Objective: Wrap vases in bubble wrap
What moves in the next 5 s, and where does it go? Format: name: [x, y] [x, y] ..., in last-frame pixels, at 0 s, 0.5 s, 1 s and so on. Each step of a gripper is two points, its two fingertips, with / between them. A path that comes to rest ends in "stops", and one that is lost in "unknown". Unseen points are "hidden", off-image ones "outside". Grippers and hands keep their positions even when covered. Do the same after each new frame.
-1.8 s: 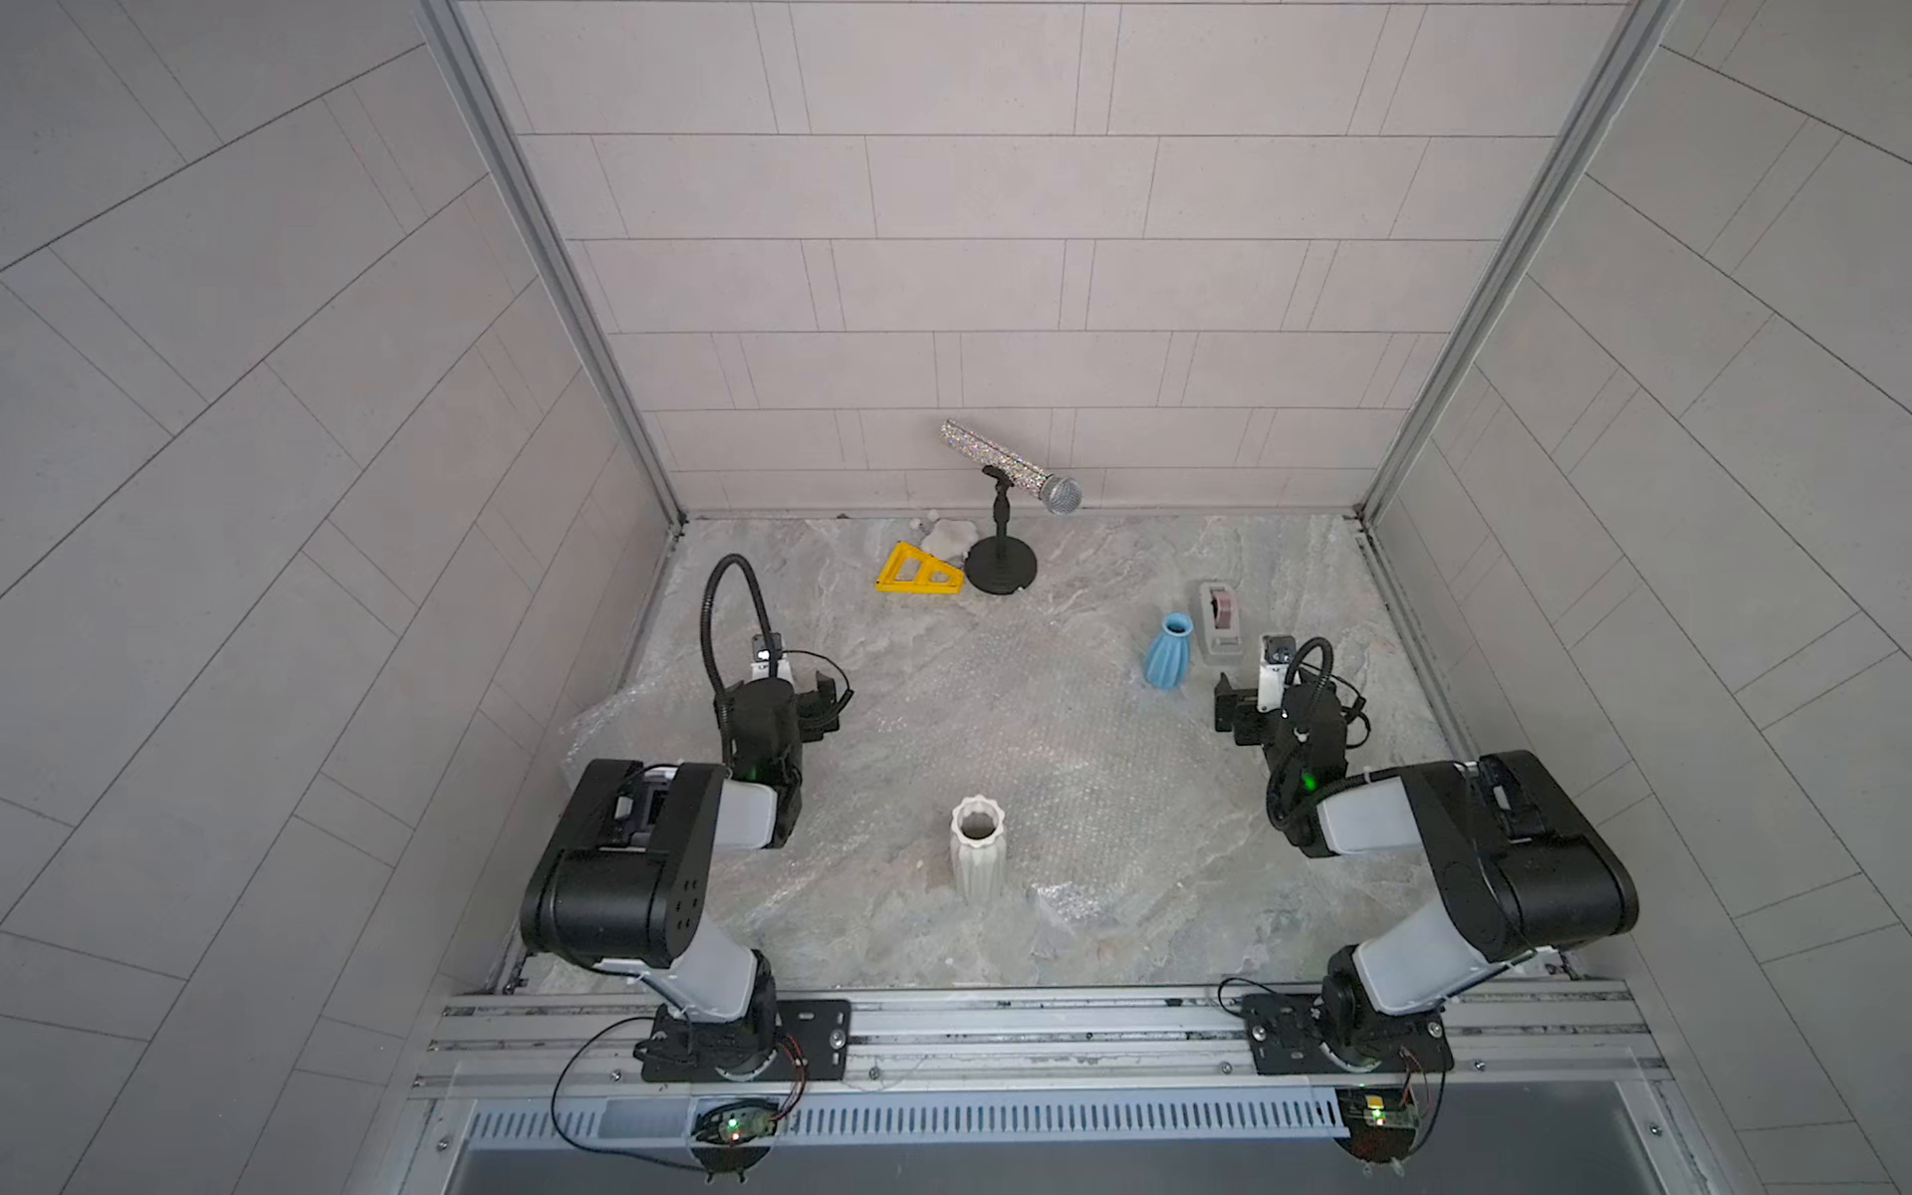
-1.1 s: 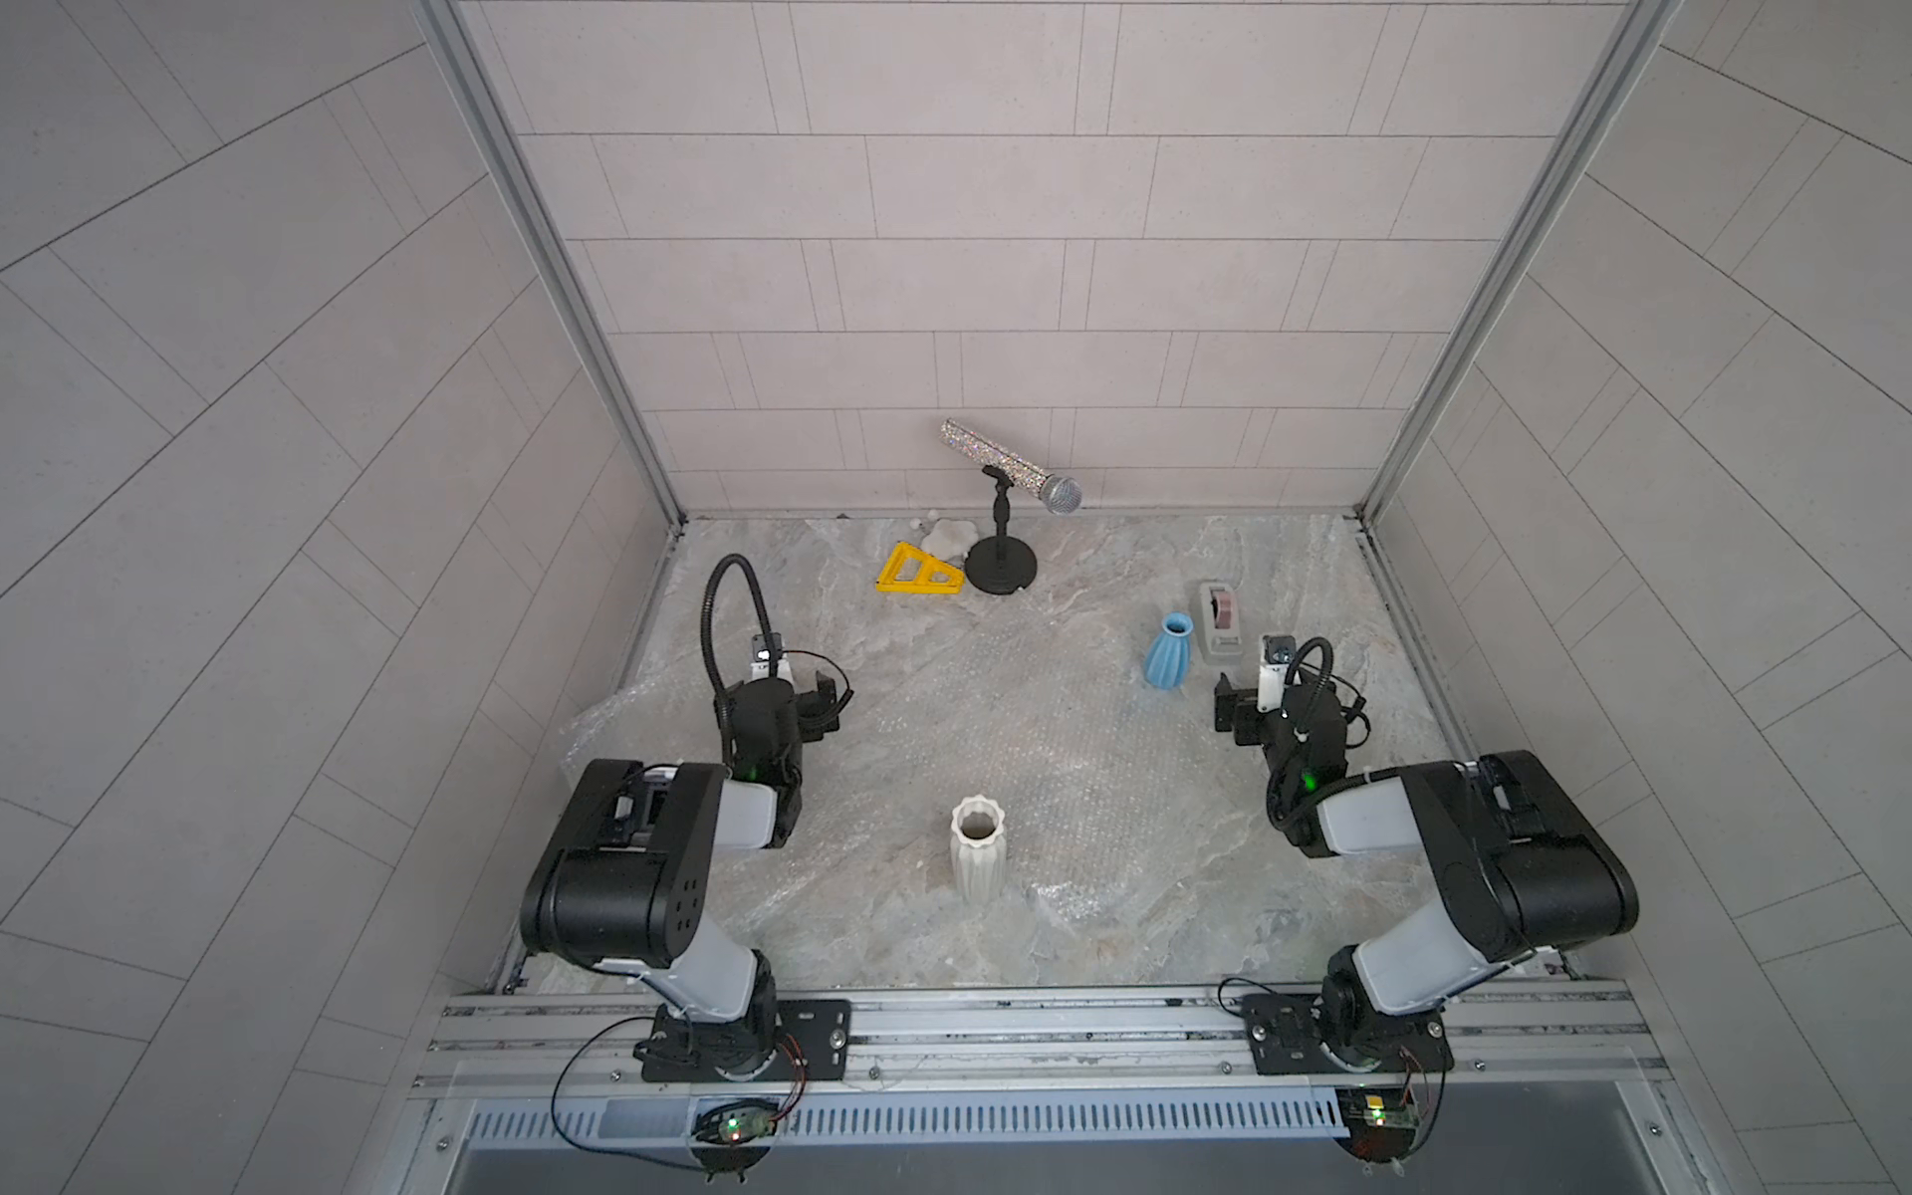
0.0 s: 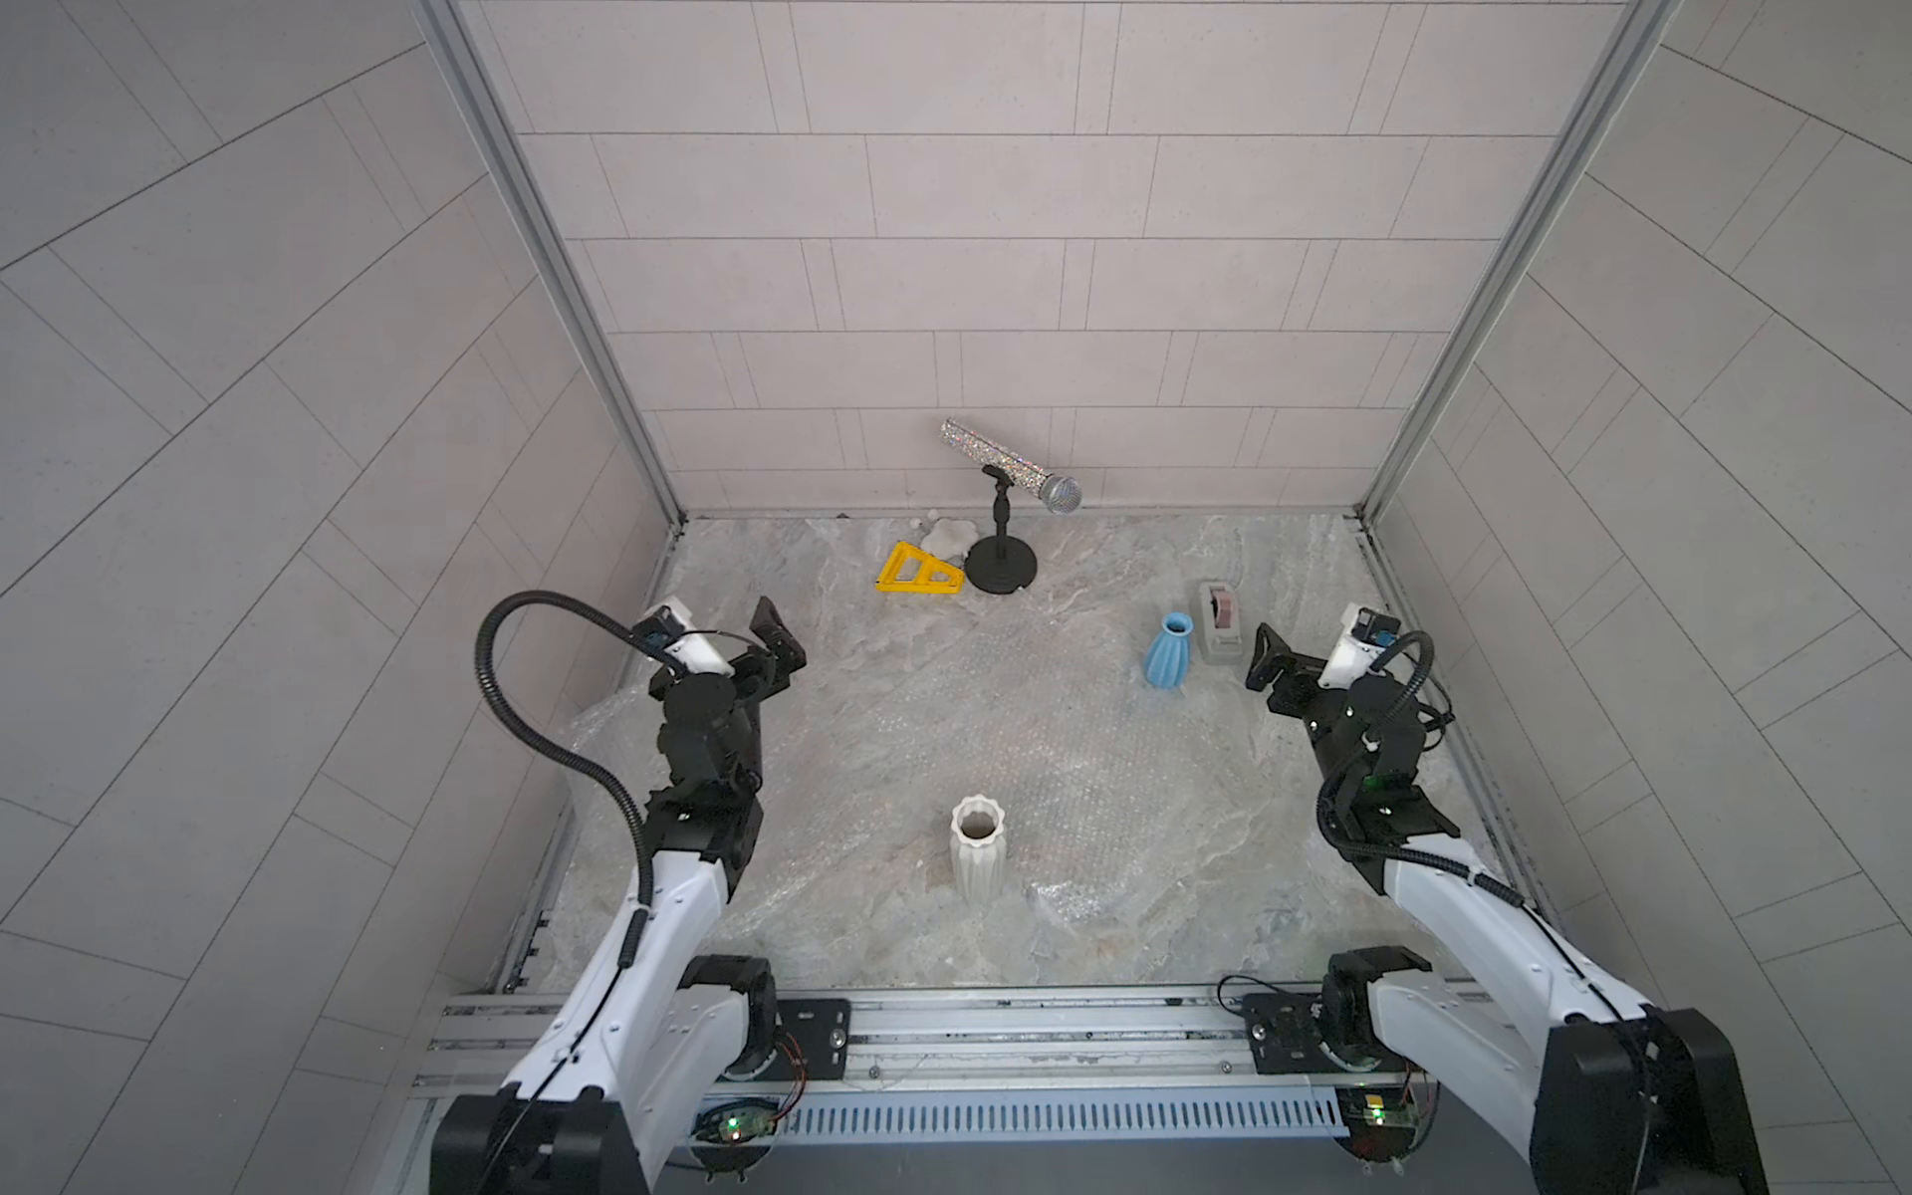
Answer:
white ribbed vase: [977, 845] [977, 845] [977, 845] [977, 845] [977, 845] [969, 826] [1030, 781] [1091, 807] [1111, 816] stops
left gripper: [714, 630]/[765, 597] [797, 686]/[863, 676] [880, 781]/[950, 792] [935, 851]/[1005, 872] [950, 839]/[1016, 854] [943, 817]/[1006, 835] [1022, 762]/[1078, 788] [1088, 781]/[1130, 810] [1108, 789]/[1147, 819] stops
right gripper: [1261, 624]/[1306, 657] [1160, 701]/[1210, 715] [1093, 754]/[1149, 739] [1067, 777]/[1126, 741] [1067, 777]/[1126, 741] [1081, 762]/[1144, 728] [1166, 744]/[1200, 719] [1188, 774]/[1213, 743] [1195, 795]/[1216, 762] [1198, 792]/[1219, 759] [1178, 827]/[1199, 794]

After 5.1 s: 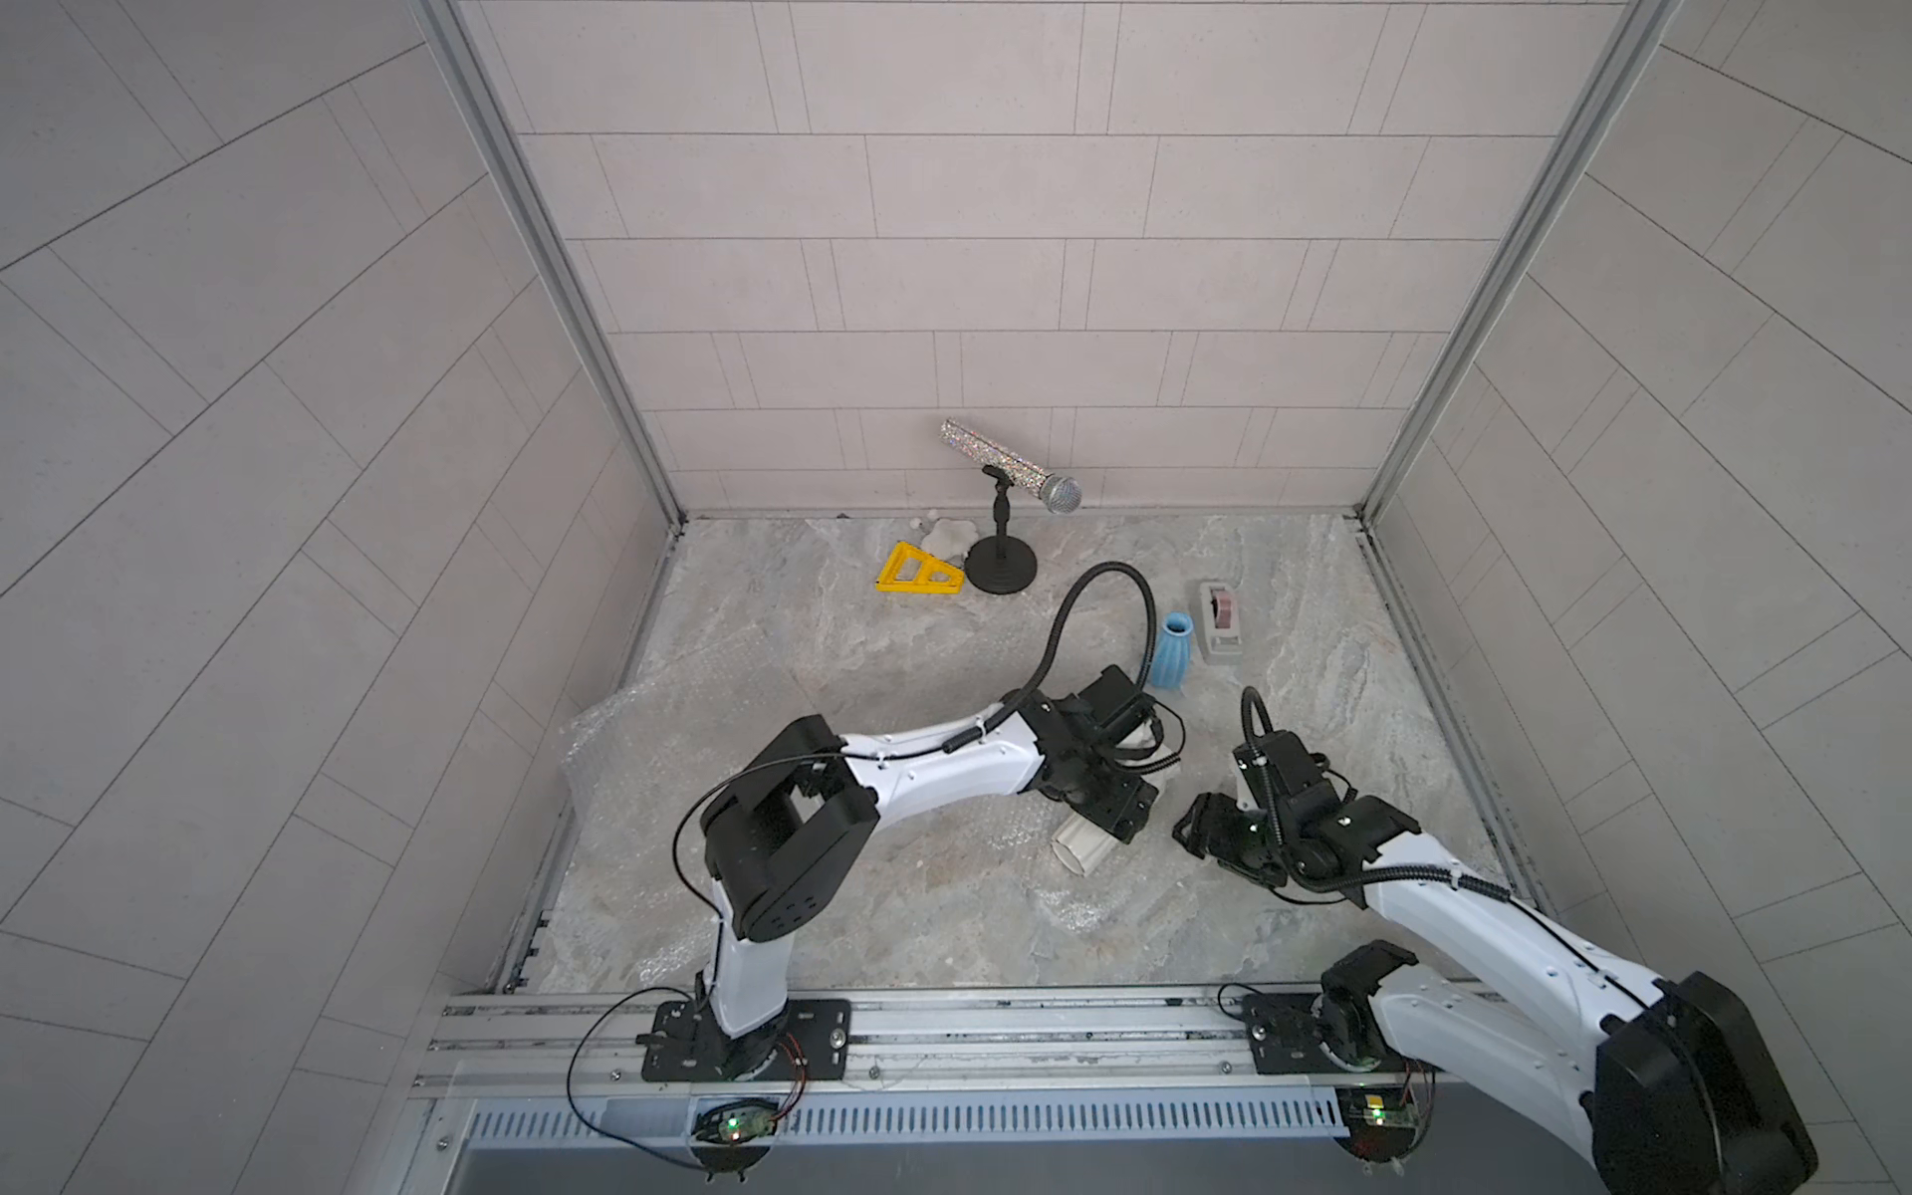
clear bubble wrap sheet: [1075, 816] [1075, 816] [1081, 813] [1074, 809] [1066, 806] [1058, 804] [1055, 804] [1055, 804] [1047, 804] stops
left gripper: [1108, 801]/[1144, 831] [1111, 806]/[1130, 836] [1128, 798]/[1129, 834] [1128, 800]/[1127, 835] [1127, 802]/[1125, 836] [1126, 796]/[1121, 827] [1122, 796]/[1113, 823] [1106, 801]/[1099, 830] [1088, 805]/[1082, 838] stops
right gripper: [1174, 834]/[1195, 801] [1163, 834]/[1181, 803] [1190, 814]/[1202, 801] [1169, 796]/[1180, 785] [1144, 778]/[1154, 769] [1123, 767]/[1132, 758] [1114, 765]/[1123, 756] [1126, 753]/[1135, 741] [1136, 779]/[1155, 750] [1108, 793]/[1127, 759] [1087, 800]/[1104, 765]

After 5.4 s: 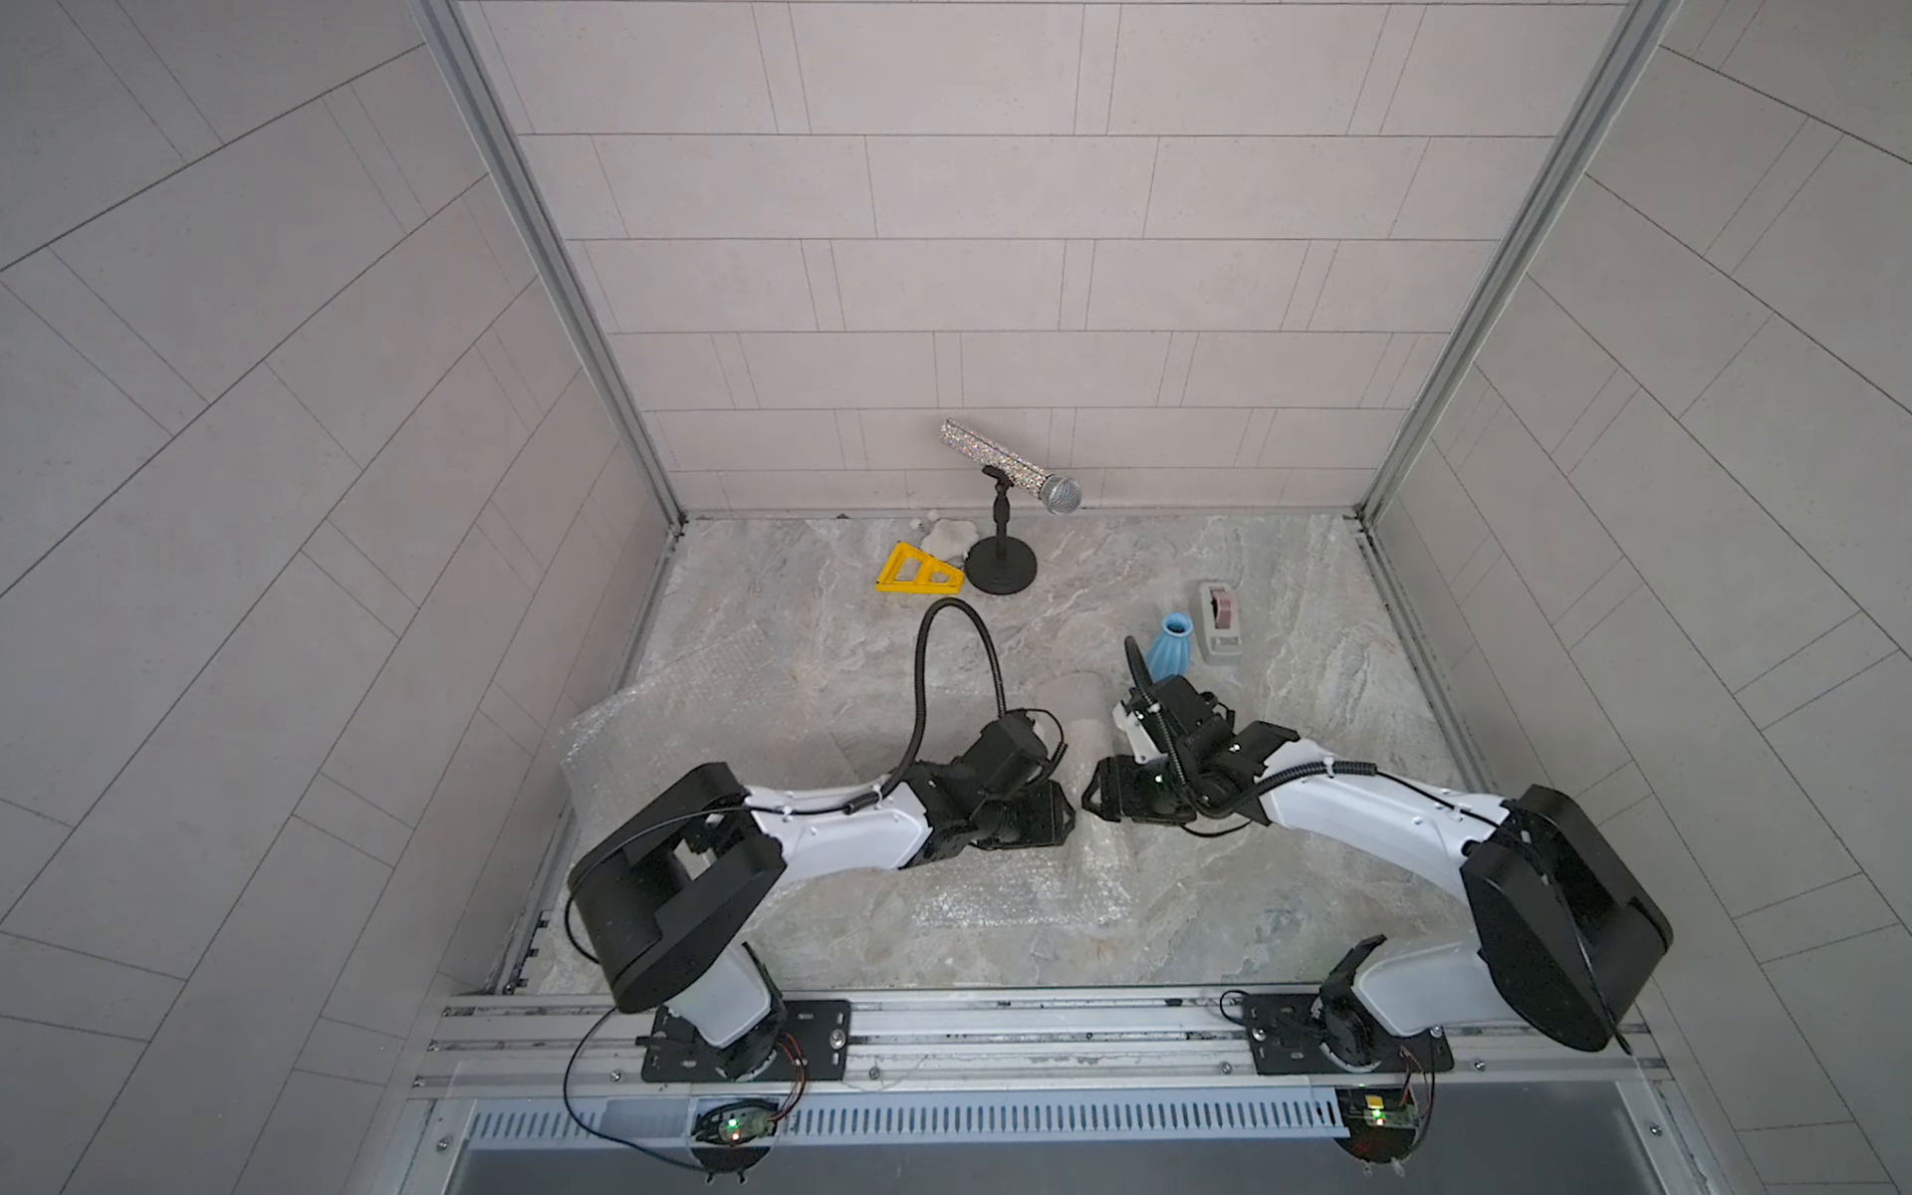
left gripper: [1072, 810]/[1067, 839] [1086, 773]/[1079, 801] [1095, 758]/[1089, 788] [1098, 756]/[1090, 782] [1095, 755]/[1086, 780] [1084, 754]/[1076, 780] [1074, 755]/[1068, 782] [1072, 759]/[1065, 788] [1064, 771]/[1055, 798] [1034, 792]/[1028, 822] [1032, 779]/[1026, 809]
right gripper: [1081, 804]/[1096, 771] [1081, 804]/[1096, 771] [1084, 804]/[1099, 771] [1091, 817]/[1105, 783] [1088, 830]/[1101, 794] [1078, 835]/[1091, 799] [1086, 839]/[1093, 803] stops

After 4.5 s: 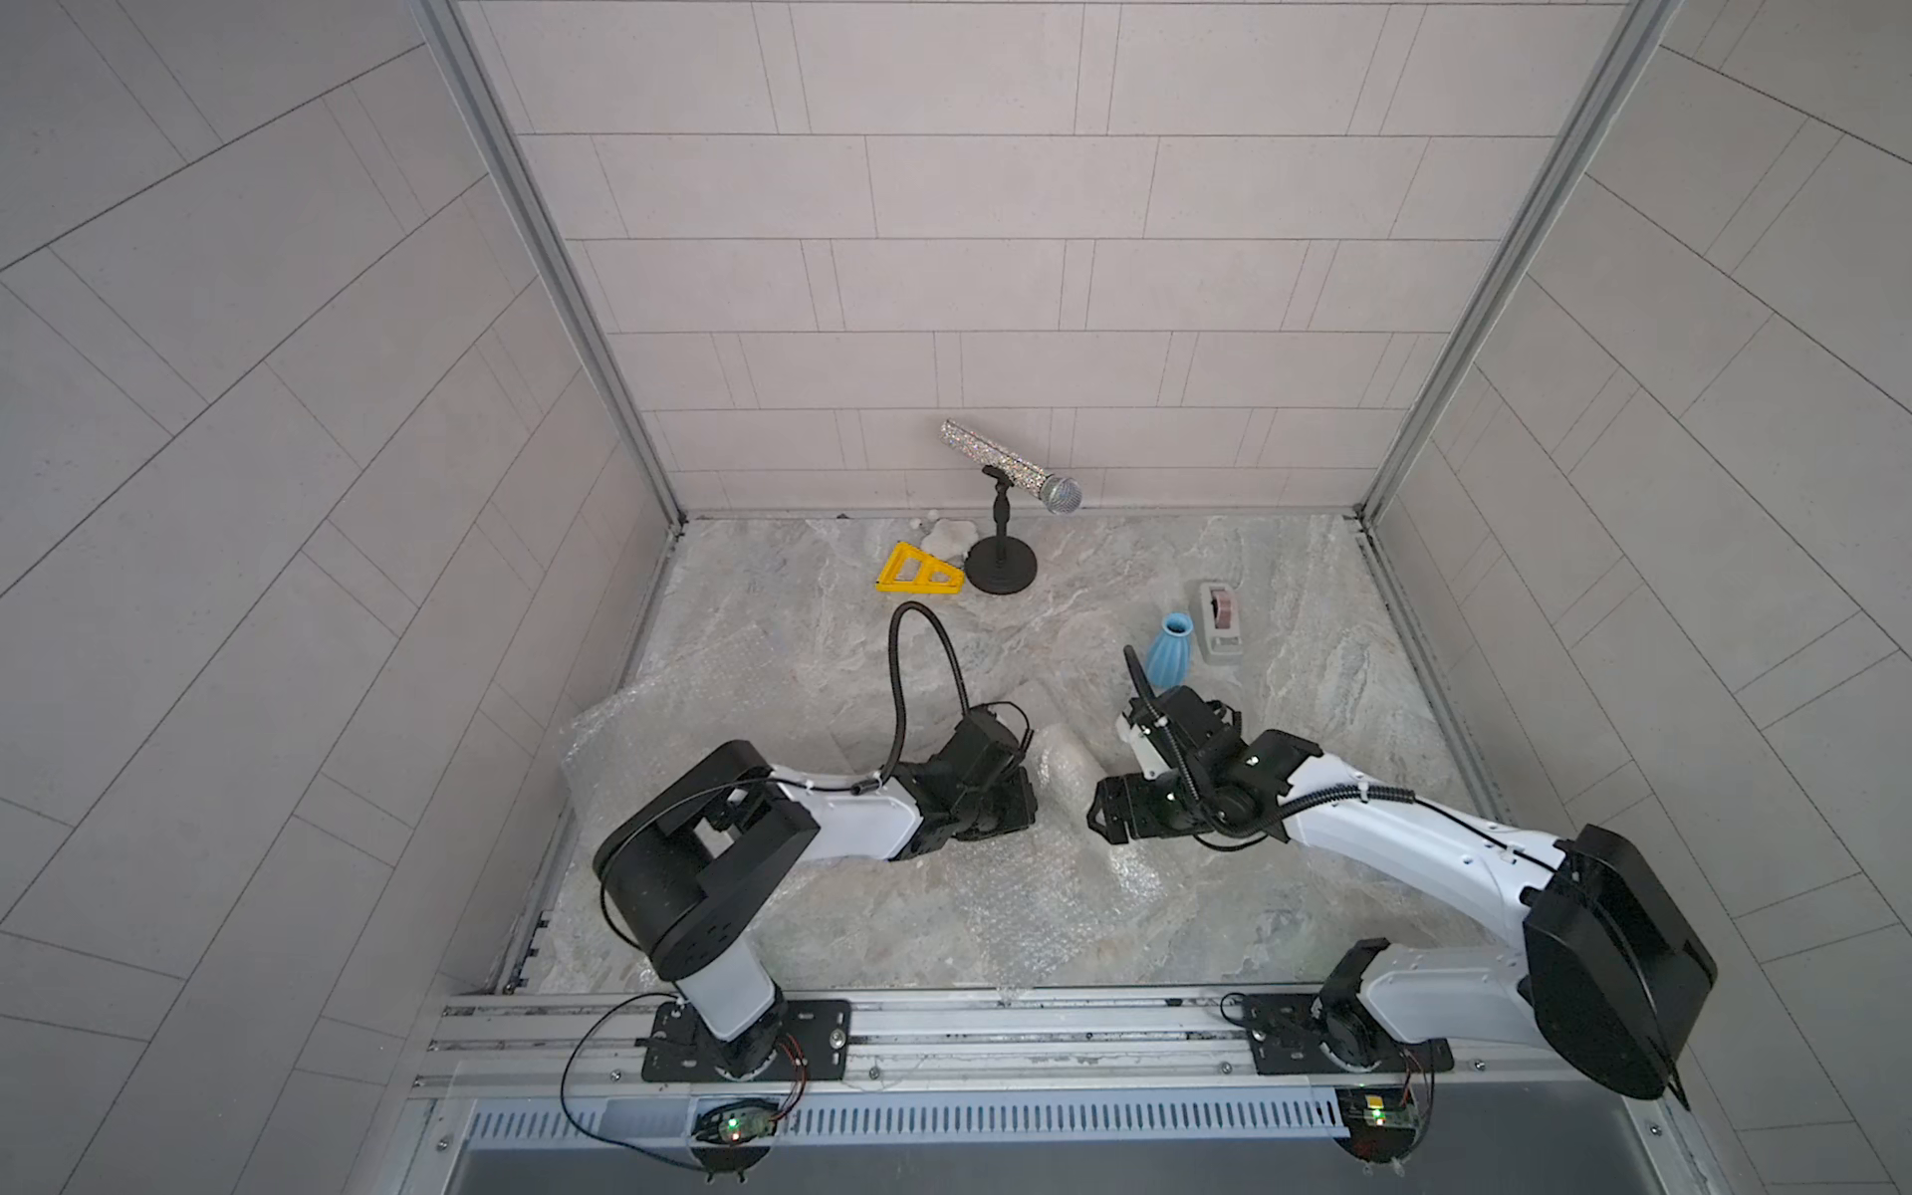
left gripper: [1034, 792]/[1028, 822] [1032, 779]/[1026, 809] [1058, 777]/[1050, 805] [1070, 785]/[1063, 814] [1068, 789]/[1061, 819] [1065, 786]/[1057, 816] [1074, 765]/[1066, 795] [1088, 762]/[1081, 792] [1074, 775]/[1067, 805] [1056, 780]/[1048, 811] [1039, 785]/[1033, 818]

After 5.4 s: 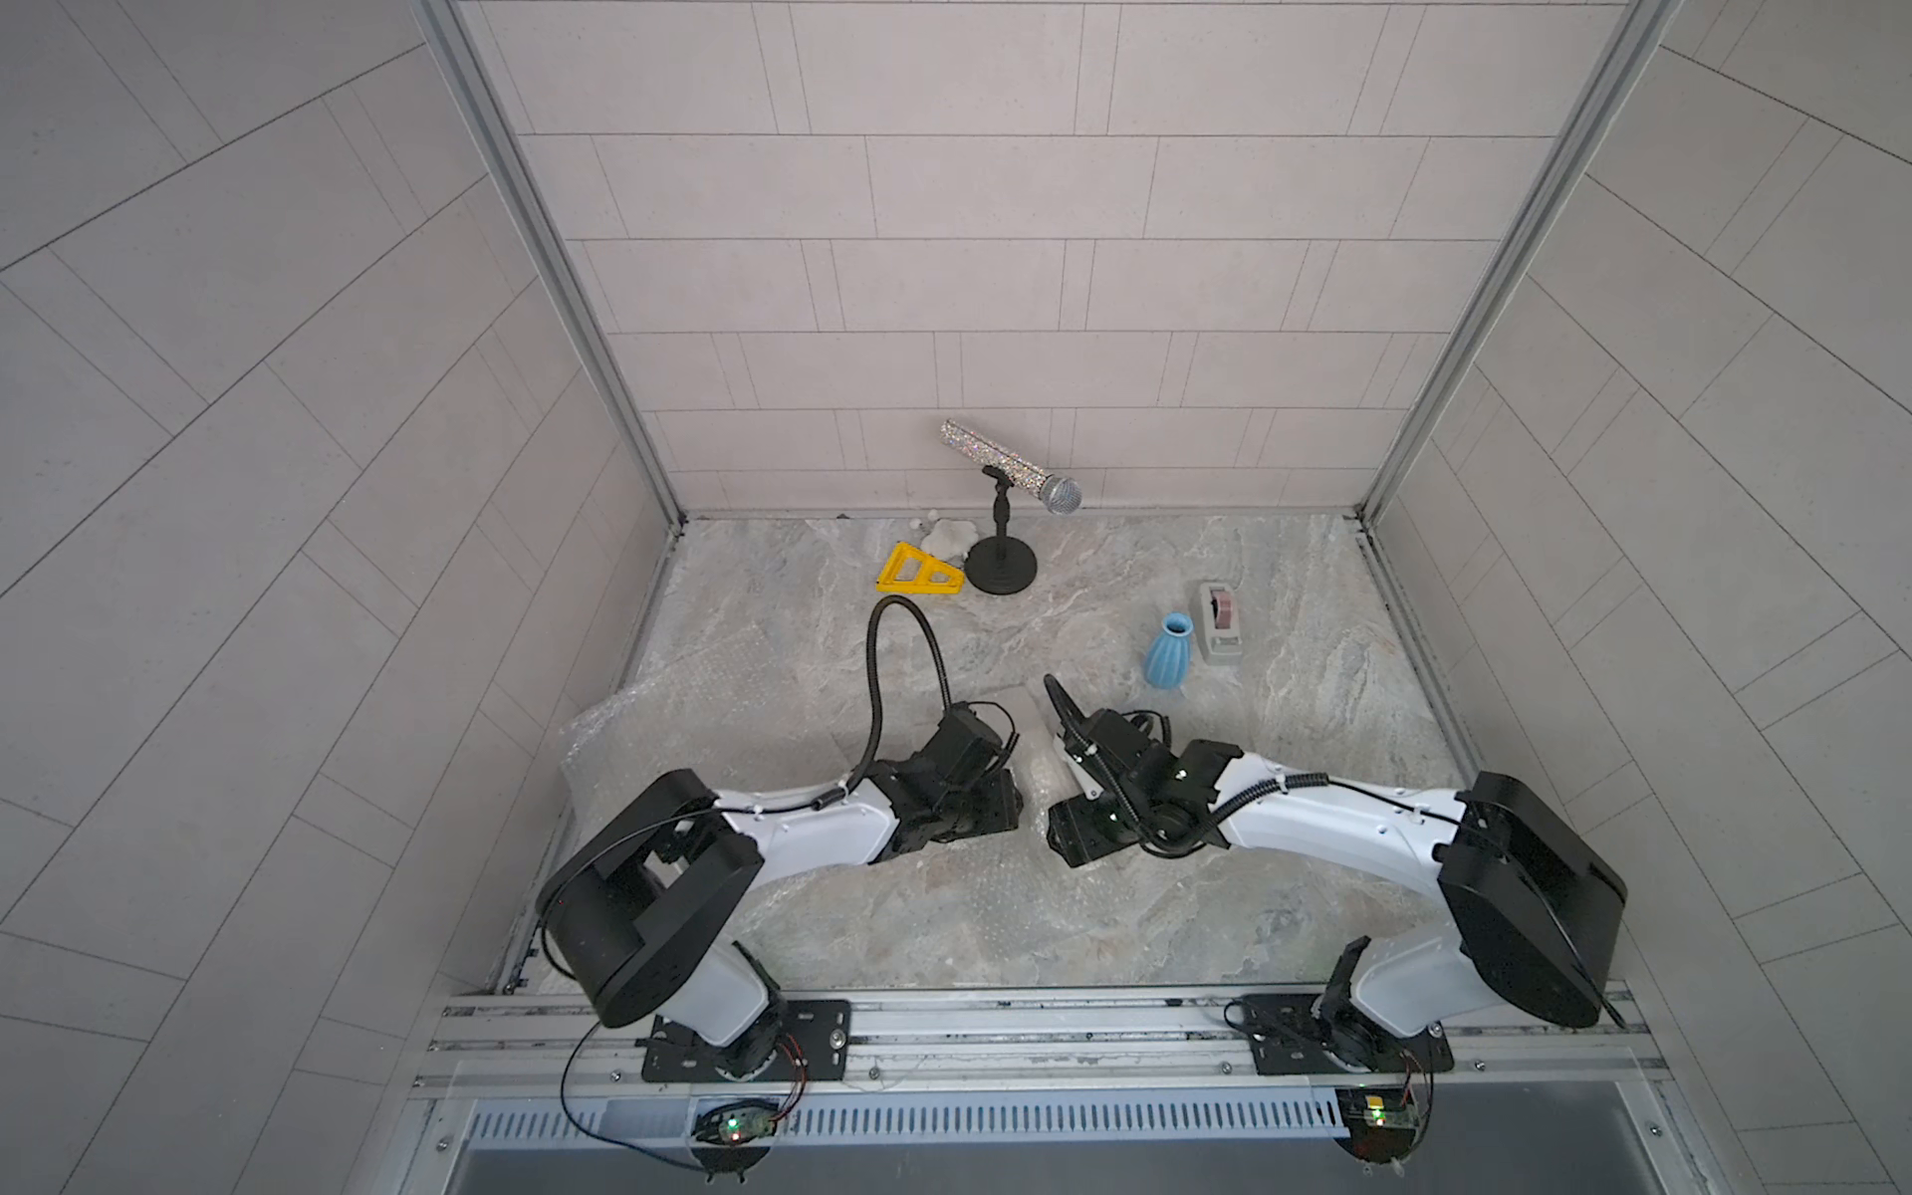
white ribbed vase: [1049, 789] [1052, 789] [1067, 786] [1055, 790] [1041, 793] [1031, 796] [1033, 799] [1032, 798] [1045, 791] [1067, 789] [1088, 791]
clear bubble wrap sheet: [1037, 807] [1040, 807] [1052, 804] [1049, 804] [1039, 805] [1031, 807] [1033, 809] [1032, 808] [1041, 801] [1061, 798] [1084, 798]
left gripper: [1022, 795]/[1016, 828] [1040, 765]/[1034, 798] [1052, 777]/[1046, 807] [1032, 786]/[1027, 818] [1015, 786]/[1010, 819] [994, 788]/[991, 821] [983, 802]/[980, 834] [993, 789]/[990, 822] [1046, 755]/[1041, 788] [1077, 747]/[1071, 780] [1084, 747]/[1078, 780]
right gripper: [1052, 848]/[1052, 810] [1049, 854]/[1049, 816] [1064, 851]/[1061, 813] [1062, 843]/[1065, 804] [1048, 843]/[1059, 805] [1038, 848]/[1049, 810] [1043, 848]/[1051, 810] [1043, 847]/[1050, 810] [1052, 836]/[1063, 802] [1071, 829]/[1085, 796] [1106, 796]/[1128, 768]

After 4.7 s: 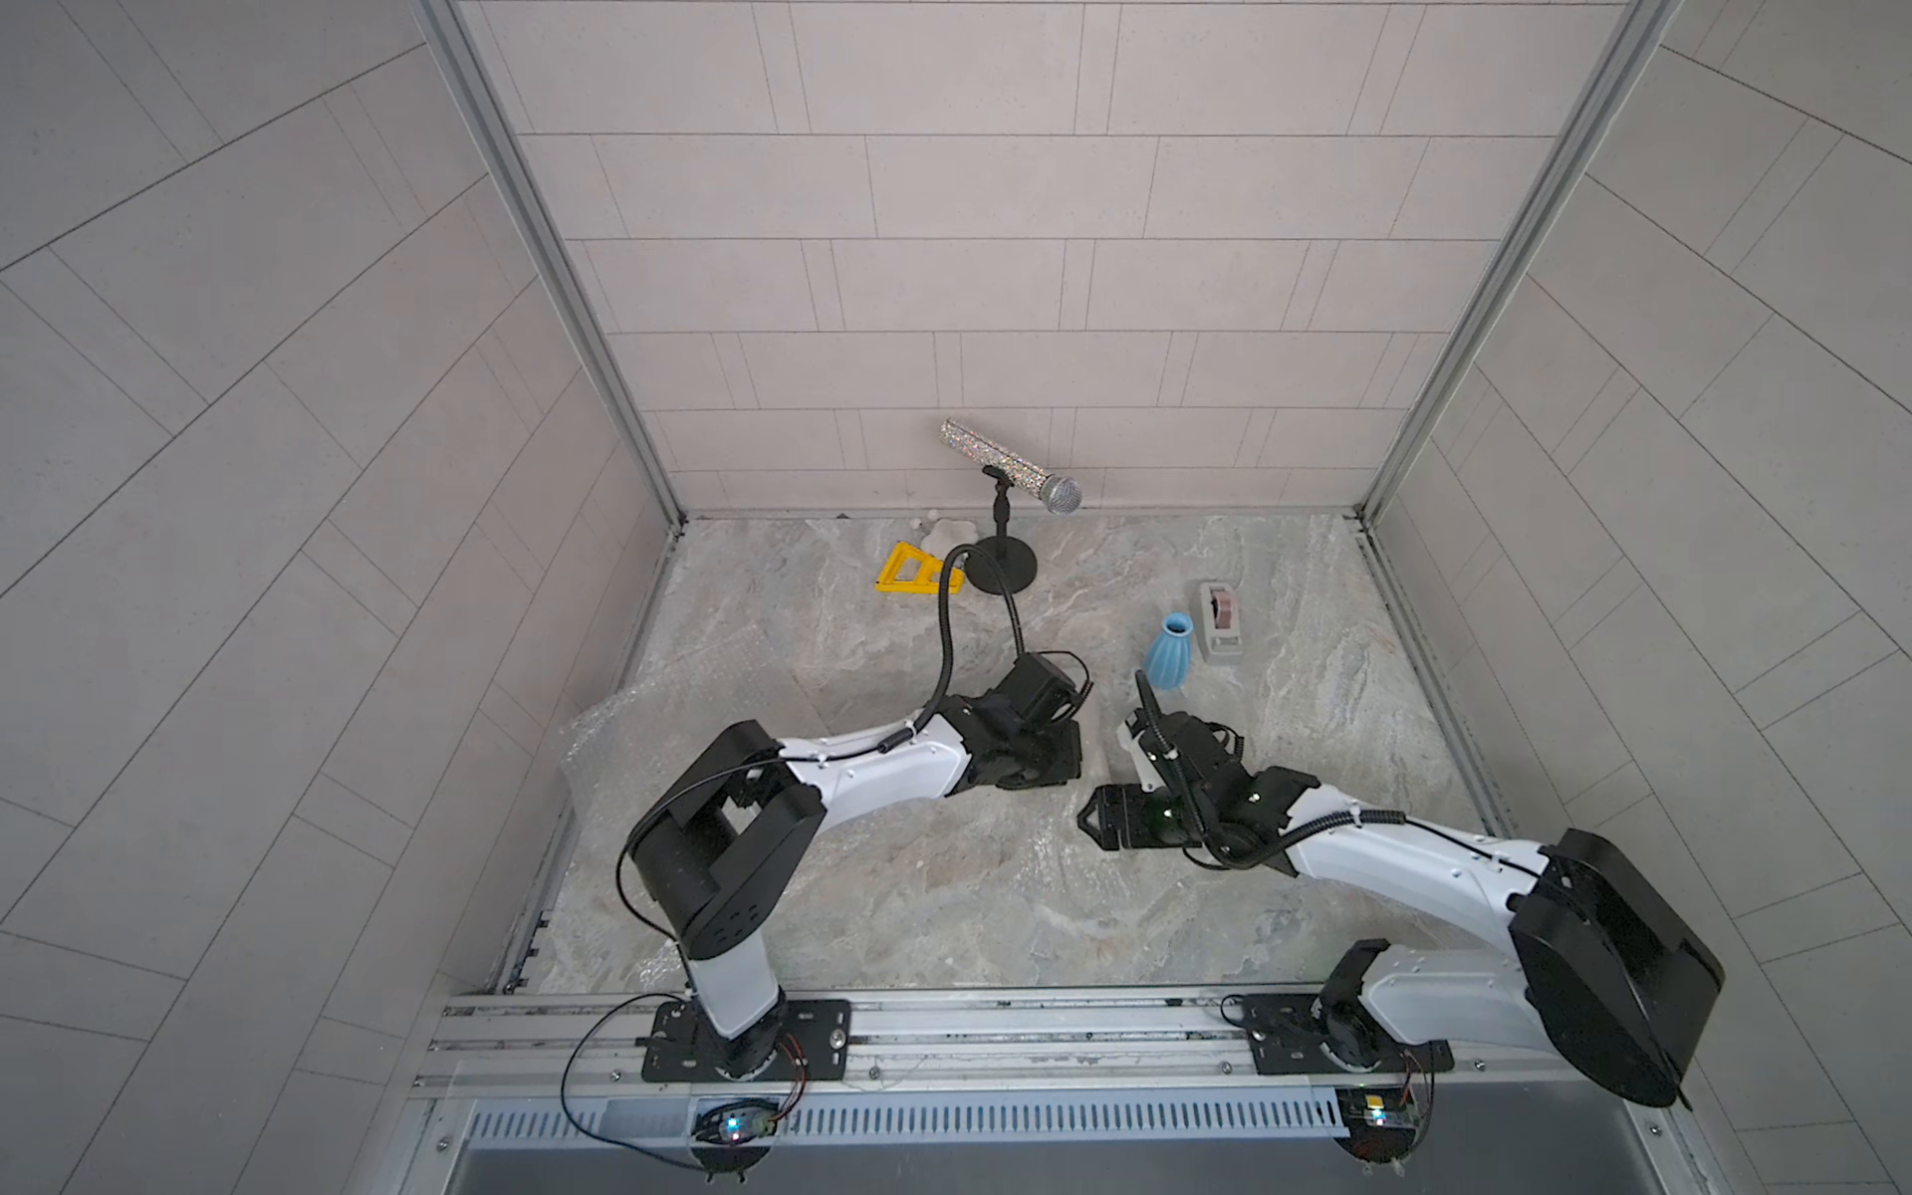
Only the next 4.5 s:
left gripper: [1081, 747]/[1075, 780] [1085, 747]/[1079, 779] [1087, 747]/[1081, 777] [1087, 754]/[1080, 783] [1085, 780]/[1074, 808] [1071, 781]/[1058, 815] [1093, 789]/[1084, 825] [1093, 804]/[1084, 839] [1103, 804]/[1093, 838] [1113, 804]/[1102, 837]
right gripper: [1079, 828]/[1093, 795] [1105, 773]/[1126, 745] [1086, 727]/[1095, 694] [1081, 728]/[1092, 698] [1081, 726]/[1096, 706] [1074, 730]/[1086, 710] [1080, 732]/[1091, 709] [1084, 735]/[1093, 711] [1096, 735]/[1105, 711] [1107, 735]/[1116, 711]

